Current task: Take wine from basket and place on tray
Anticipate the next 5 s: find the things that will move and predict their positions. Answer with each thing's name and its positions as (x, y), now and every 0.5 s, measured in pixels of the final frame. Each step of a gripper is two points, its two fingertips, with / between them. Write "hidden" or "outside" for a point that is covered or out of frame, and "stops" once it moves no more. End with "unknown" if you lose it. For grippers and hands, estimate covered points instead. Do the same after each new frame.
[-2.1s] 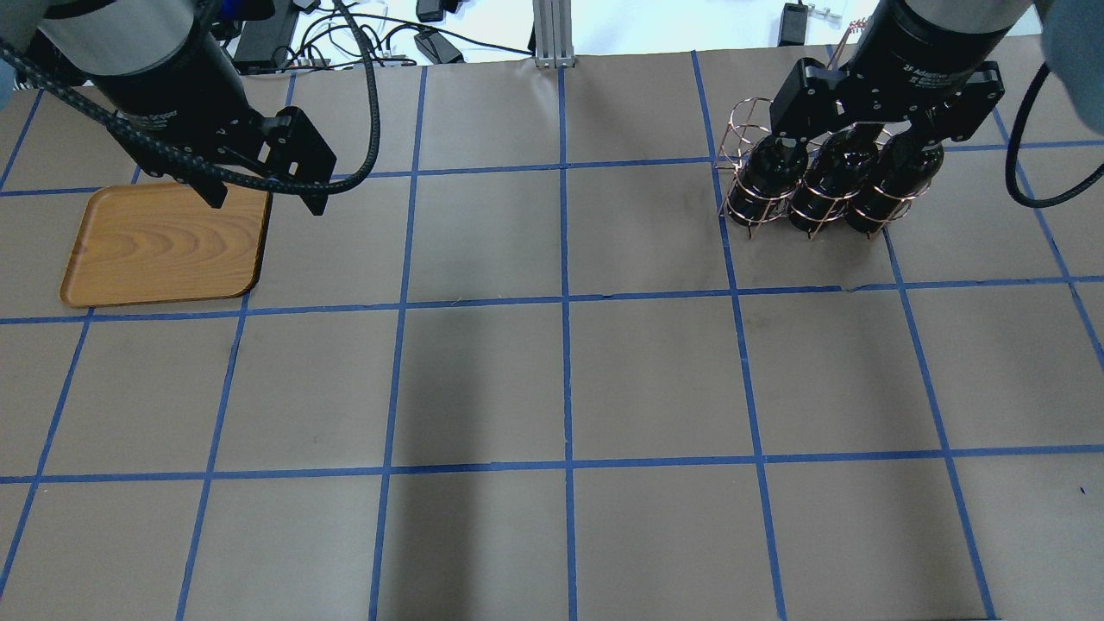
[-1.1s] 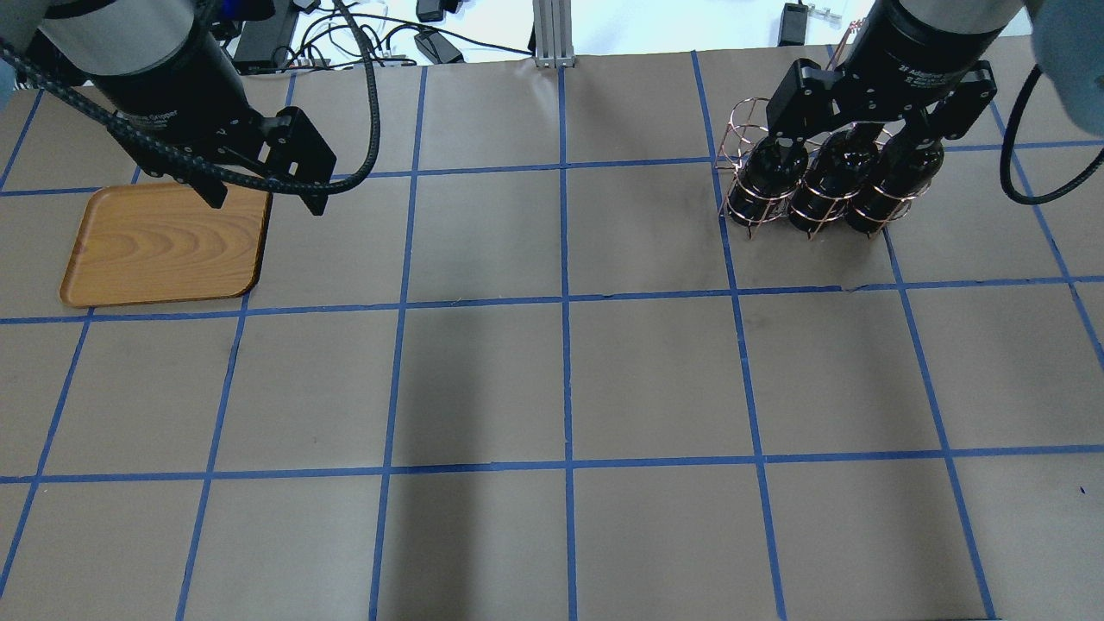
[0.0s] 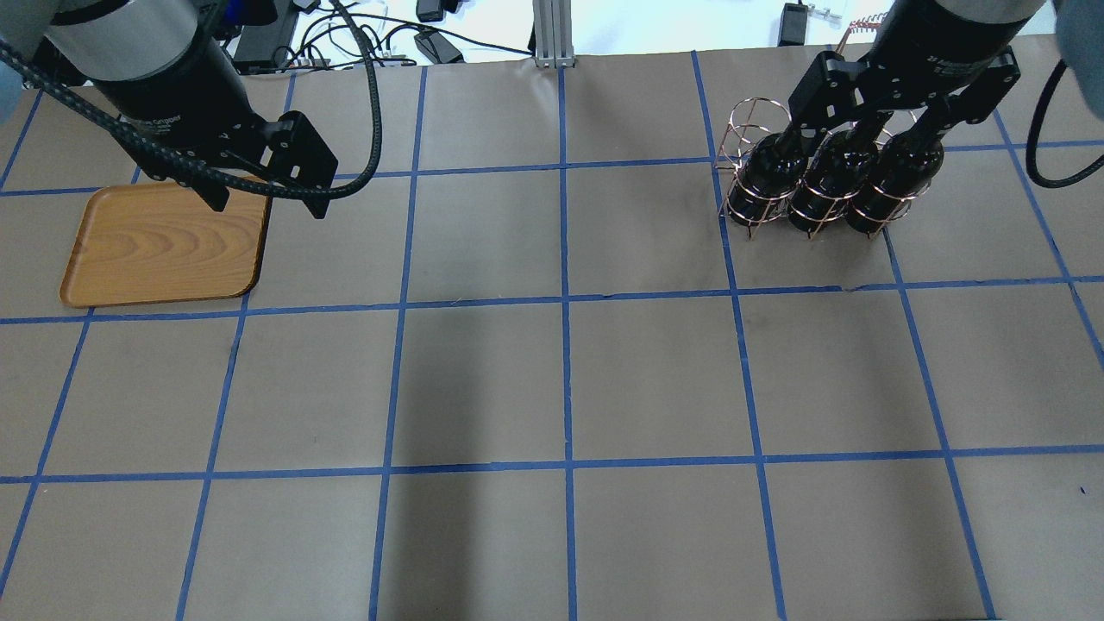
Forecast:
robot's right gripper: (809, 148)/(905, 146) (852, 130)/(939, 121) (844, 120)/(912, 108) (837, 121)/(897, 109) (837, 128)/(889, 118) (837, 138)/(883, 129) (845, 148)/(873, 143) (858, 146)/(869, 144) (864, 141)/(866, 140) (838, 133)/(895, 122) (838, 132)/(889, 123)

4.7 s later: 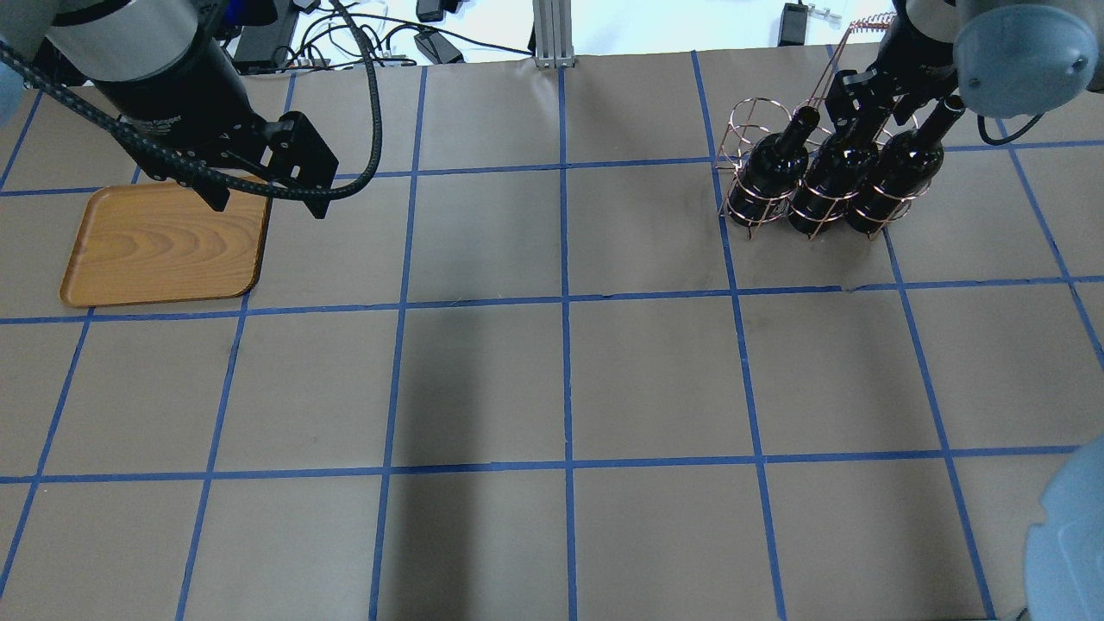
dark wine bottle: (838, 173) (838, 173) (841, 168) (852, 152) (870, 139) (886, 152) (890, 163) (815, 173) (721, 192) (606, 224) (559, 259)
robot's left gripper: (227, 203)/(320, 209) (227, 202)/(320, 208) (227, 203)/(320, 208) (227, 203)/(320, 209) (227, 203)/(320, 209) (227, 203)/(320, 209) (226, 202)/(318, 208) (217, 184)/(310, 190) (215, 187)/(307, 196) (183, 187)/(276, 196) (172, 189)/(266, 197)
robot's right gripper: (837, 132)/(893, 121) (844, 132)/(881, 125) (850, 131)/(875, 126) (866, 103)/(892, 98) (892, 83)/(921, 78) (928, 88)/(961, 82) (931, 96)/(966, 92) (856, 106)/(890, 104) (717, 131)/(750, 131) (589, 174)/(620, 175) (508, 230)/(537, 232)

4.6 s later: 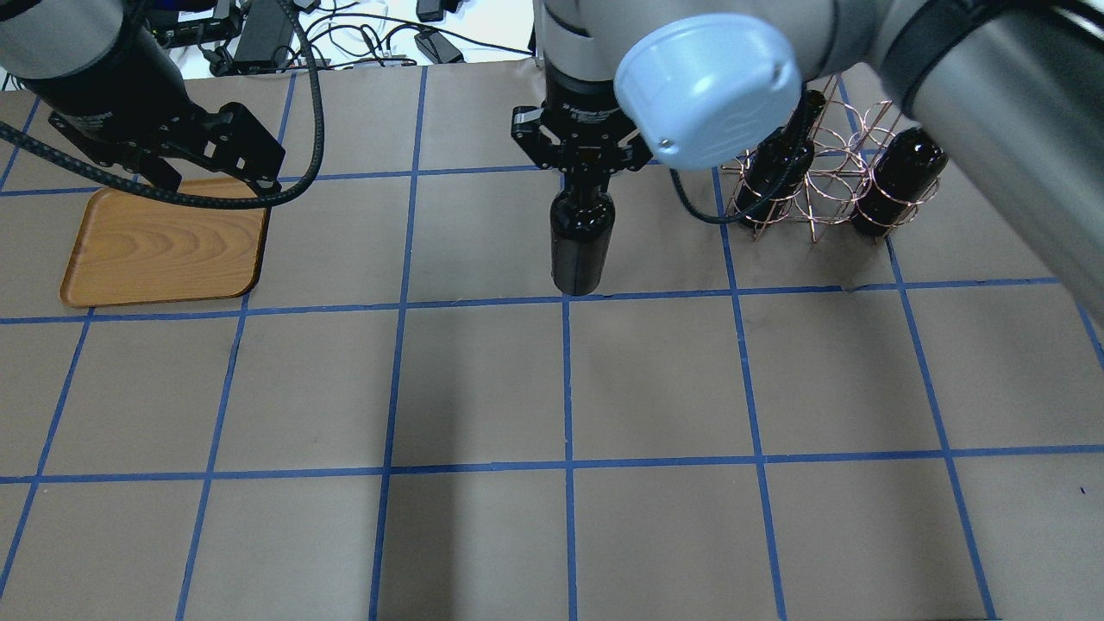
dark wine bottle: (581, 231) (553, 266) (524, 301) (495, 336) (493, 341) stops
robot's left gripper: (179, 187)/(272, 196) (172, 189)/(266, 197) (177, 194)/(269, 201) (178, 196)/(270, 203) (178, 196)/(270, 204) (178, 197)/(271, 204) (188, 204)/(281, 207) (289, 223)/(381, 220) (395, 262)/(479, 262) (421, 273)/(500, 274) (437, 296)/(512, 295)
robot's right gripper: (568, 185)/(598, 186) (497, 240)/(527, 242) (473, 283)/(502, 285) (474, 298)/(502, 300) (470, 304)/(500, 306) (440, 301)/(511, 306) (476, 238)/(564, 248) (615, 164)/(703, 169) (679, 148)/(767, 149) (713, 161)/(802, 147) (717, 166)/(806, 152)

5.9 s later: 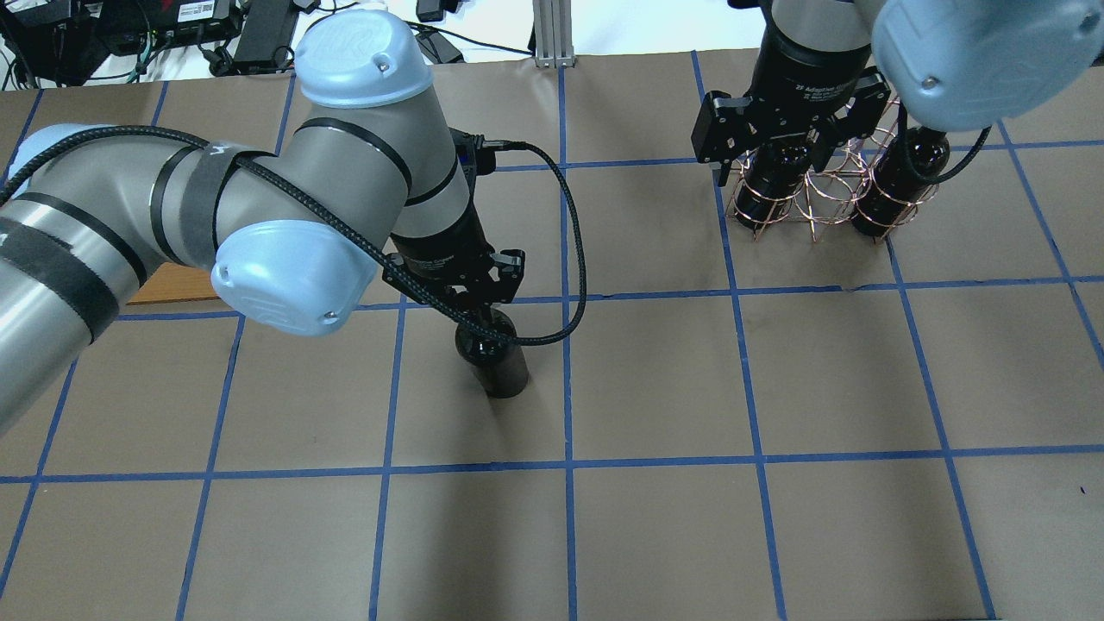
dark wine bottle: (490, 348) (476, 344) (402, 294) (317, 250) (201, 204) (139, 197) (90, 200) (79, 204) (82, 209) stops
robot's left gripper: (454, 312)/(494, 311) (454, 311)/(482, 311) (367, 250)/(396, 251) (227, 183)/(255, 183) (121, 148)/(147, 149) (50, 145)/(74, 145) (6, 156)/(30, 157) outside/(18, 164) (2, 169)/(25, 169) outside/(29, 171) outside/(28, 155)

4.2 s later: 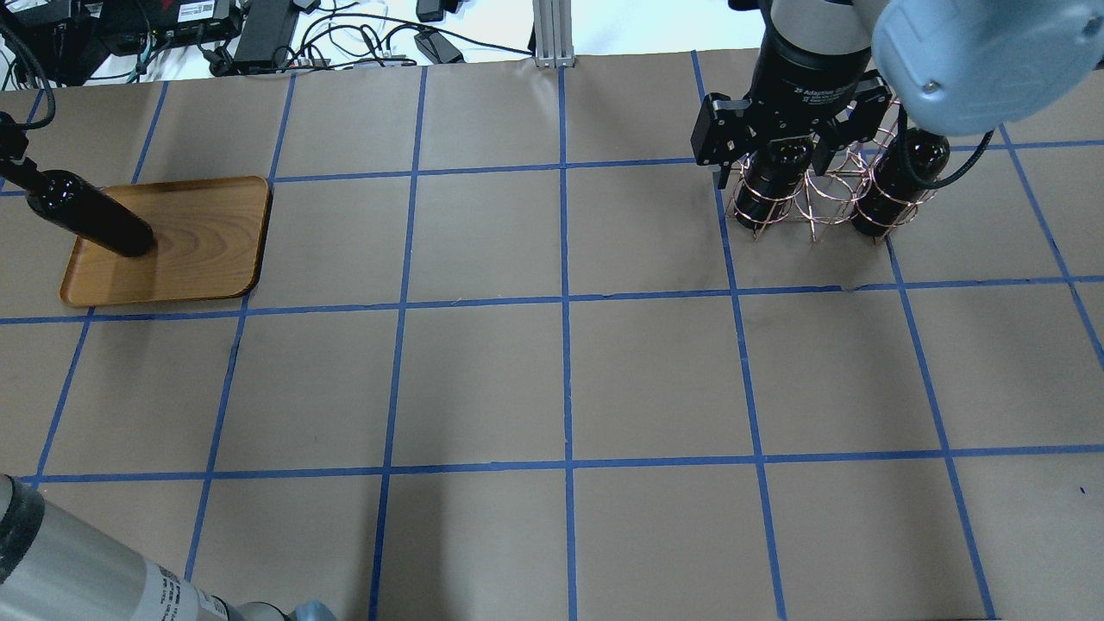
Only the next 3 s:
robot's left gripper: (1, 170)/(25, 170) outside/(28, 168) outside/(53, 145) (108, 132)/(178, 137) (210, 145)/(293, 150) (248, 164)/(334, 175) (253, 174)/(339, 184)

